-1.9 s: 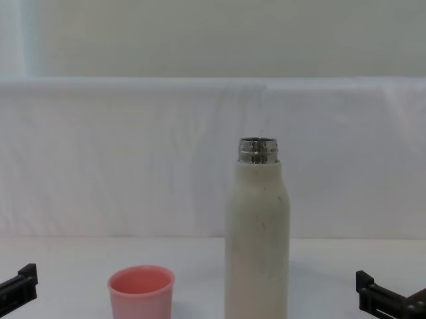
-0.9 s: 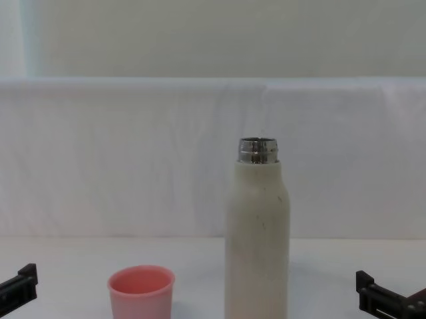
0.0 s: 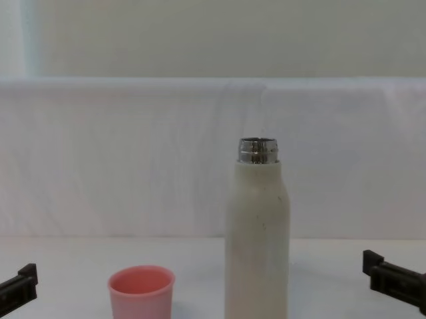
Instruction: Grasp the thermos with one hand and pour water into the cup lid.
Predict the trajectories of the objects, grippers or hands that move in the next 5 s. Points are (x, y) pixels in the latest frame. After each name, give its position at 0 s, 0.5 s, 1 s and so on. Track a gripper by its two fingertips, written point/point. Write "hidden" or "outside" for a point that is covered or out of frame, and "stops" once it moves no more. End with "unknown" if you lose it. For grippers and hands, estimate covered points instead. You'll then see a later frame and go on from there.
robot's right gripper: (363, 251)/outside (359, 240)/(420, 227) (318, 247)/(373, 233) (281, 253)/(335, 239) (263, 255)/(317, 243) (254, 247)/(307, 237) (245, 238)/(299, 229) (239, 239)/(292, 228) (236, 238)/(290, 226) (234, 237)/(288, 226) (228, 236)/(281, 225)

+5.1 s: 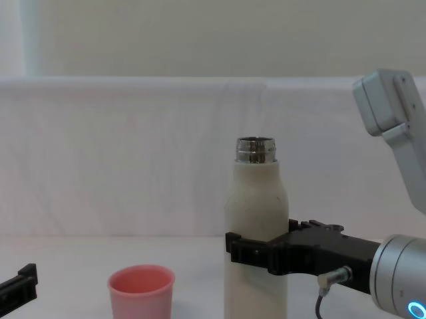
white thermos bottle: (256, 248) (258, 248) (258, 248) (259, 246) (265, 233) (278, 213) (273, 217) (269, 222) (264, 226) (257, 230) (253, 234)
robot's right gripper: (227, 235)/(280, 224) (226, 234)/(279, 223) (227, 233)/(278, 223) (227, 233)/(277, 223) (231, 218)/(282, 207) (247, 199)/(298, 175) (243, 208)/(289, 167) (238, 227)/(277, 177) (232, 238)/(263, 181) (231, 248)/(254, 188) (231, 255)/(249, 194)

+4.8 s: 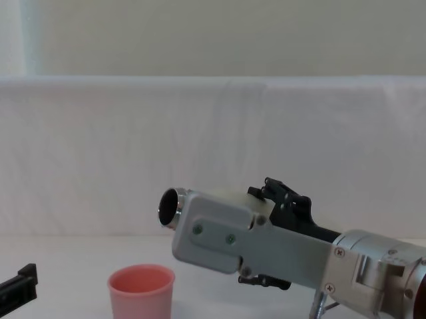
white thermos bottle: (254, 232) (252, 238) (253, 239) (249, 237) (244, 238) (243, 238) (243, 238) (242, 237) (241, 236) stops
robot's right gripper: (231, 253)/(250, 192) (231, 261)/(245, 199) (235, 265)/(245, 202) (232, 263)/(240, 201) (226, 264)/(233, 202) (226, 266)/(231, 204) (227, 265)/(231, 203) (226, 264)/(229, 203) (226, 263)/(227, 201) stops

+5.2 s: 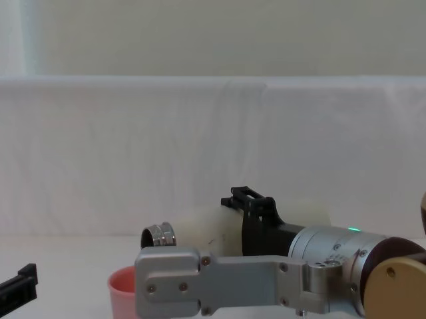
white thermos bottle: (238, 236) (238, 236) (240, 235) (241, 235) (242, 234) (271, 223) (306, 210) (328, 200) (320, 206) (289, 220) (270, 231)
robot's right gripper: (223, 263)/(223, 202) (224, 263)/(223, 202) (224, 263)/(224, 201) (226, 262)/(226, 201) (226, 261)/(226, 200) (233, 252)/(242, 191) (273, 224)/(302, 167) (298, 202)/(342, 157) (287, 197)/(336, 173) (259, 206)/(309, 195) (239, 216)/(289, 207)

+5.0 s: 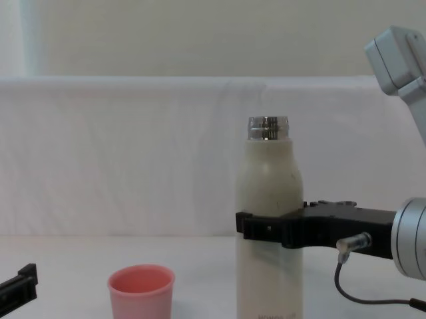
white thermos bottle: (270, 231) (269, 239) (266, 243) (265, 246) (265, 250) (266, 251) stops
robot's right gripper: (239, 216)/(289, 207) (238, 226)/(288, 216) (234, 230)/(285, 219) (234, 234)/(284, 222) (233, 239)/(283, 227) (232, 241)/(285, 229) (233, 242)/(285, 229) (235, 242)/(288, 229) (244, 246)/(297, 233) (280, 254)/(335, 238) (319, 289)/(378, 269)

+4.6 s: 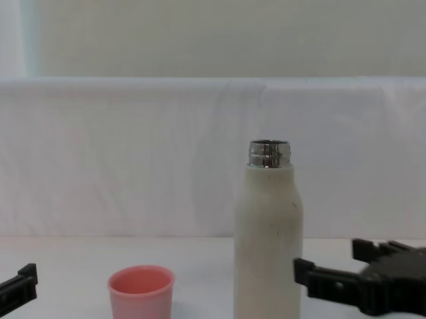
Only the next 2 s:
robot's right gripper: (292, 261)/(348, 245) (317, 294)/(376, 274) (308, 305)/(369, 286) stops

